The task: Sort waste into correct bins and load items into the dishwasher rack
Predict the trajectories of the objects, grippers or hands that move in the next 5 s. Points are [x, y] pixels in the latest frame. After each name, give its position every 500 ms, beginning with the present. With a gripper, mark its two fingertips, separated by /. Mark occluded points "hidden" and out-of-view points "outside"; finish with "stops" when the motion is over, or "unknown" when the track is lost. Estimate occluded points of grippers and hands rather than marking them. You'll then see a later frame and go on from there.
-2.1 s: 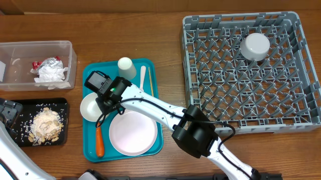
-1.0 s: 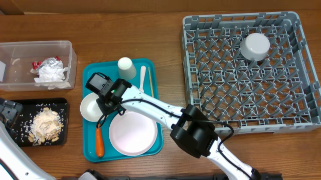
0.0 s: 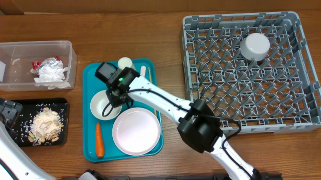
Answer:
small white bowl: [106, 105] [136, 63] [217, 45] [310, 34] hidden [297, 67] [296, 68] [295, 68] [289, 66] hidden [263, 69]
robot's right gripper: [121, 100]/[121, 100] [147, 64]/[147, 64] [263, 30]/[263, 30] outside outside [307, 75]/[307, 75] [304, 78]/[304, 78] [305, 78]/[305, 78] [296, 74]/[298, 74] [279, 71]/[287, 73] [246, 35]/[272, 46]

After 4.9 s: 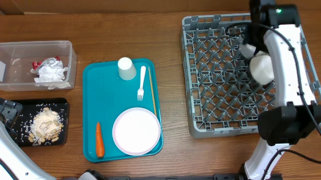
robot's right gripper: [249, 40]/[274, 50] [234, 27]/[259, 41] [183, 49]/[208, 54] [134, 83]/[162, 82] [145, 105]/[171, 101] [144, 119]/[161, 113] [143, 118]/[158, 110] [145, 121]/[158, 113] [146, 123]/[156, 116] stops

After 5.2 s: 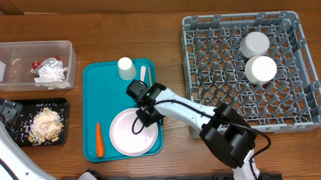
pink plate: [133, 132] [133, 132] [132, 132] [133, 128] [149, 96] [235, 24] [253, 24] [246, 33] [241, 41] stops
robot's right gripper: [146, 123]/[154, 118] [146, 123]/[154, 118] [153, 123]/[153, 122] [153, 120]/[154, 120] [174, 84]/[174, 84] [264, 30]/[264, 30] [277, 29]/[277, 29] [268, 36]/[268, 36] [255, 39]/[260, 39] [228, 20]/[258, 26] [166, 28]/[192, 29]

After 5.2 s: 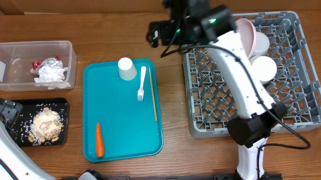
white cup: [127, 69] [127, 69] [127, 69] [127, 69] [127, 69] [127, 69] [128, 69] [129, 67] [147, 48] [193, 33] [274, 31]
robot's right gripper: [146, 40]/[171, 38] [118, 61]/[141, 51] [113, 58]/[135, 50] [112, 61]/[132, 53] [115, 65]/[135, 58] [116, 70]/[135, 62] [121, 72]/[137, 65] [122, 70]/[136, 64] [129, 55]/[144, 50] [194, 24]/[212, 25] [274, 22]/[290, 31]

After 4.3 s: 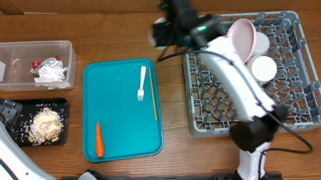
white cup: [161, 33] [242, 32] [300, 41] [306, 62] [299, 69] [294, 70] [289, 71] hidden [289, 71] stops
robot's right gripper: [160, 33]/[177, 31] [243, 21]/[260, 27] [310, 29]/outside [303, 53]/[316, 65] [296, 59]/[310, 72] [290, 57]/[311, 75] [263, 22]/[281, 37] [178, 51]/[196, 52] [149, 80]/[165, 78] [143, 91]/[157, 89] [141, 94]/[155, 93]

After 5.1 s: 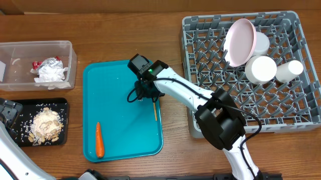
wooden chopstick: [152, 93] [151, 95] [150, 96] [149, 96] [149, 96] [149, 96] [148, 97] [147, 97] [146, 98] [152, 86] [180, 46]
white plastic fork: [142, 84] hidden hidden hidden hidden hidden [142, 84] [136, 84] [127, 84] stops
robot's right gripper: [141, 95]/[155, 93] [139, 98]/[152, 96] [141, 103]/[155, 101] [142, 101]/[154, 99] [143, 101]/[154, 99] [144, 101]/[154, 100] [141, 106]/[150, 104] [146, 105]/[149, 105] [150, 106]/[150, 106] [148, 98]/[148, 98] [191, 52]/[192, 52]

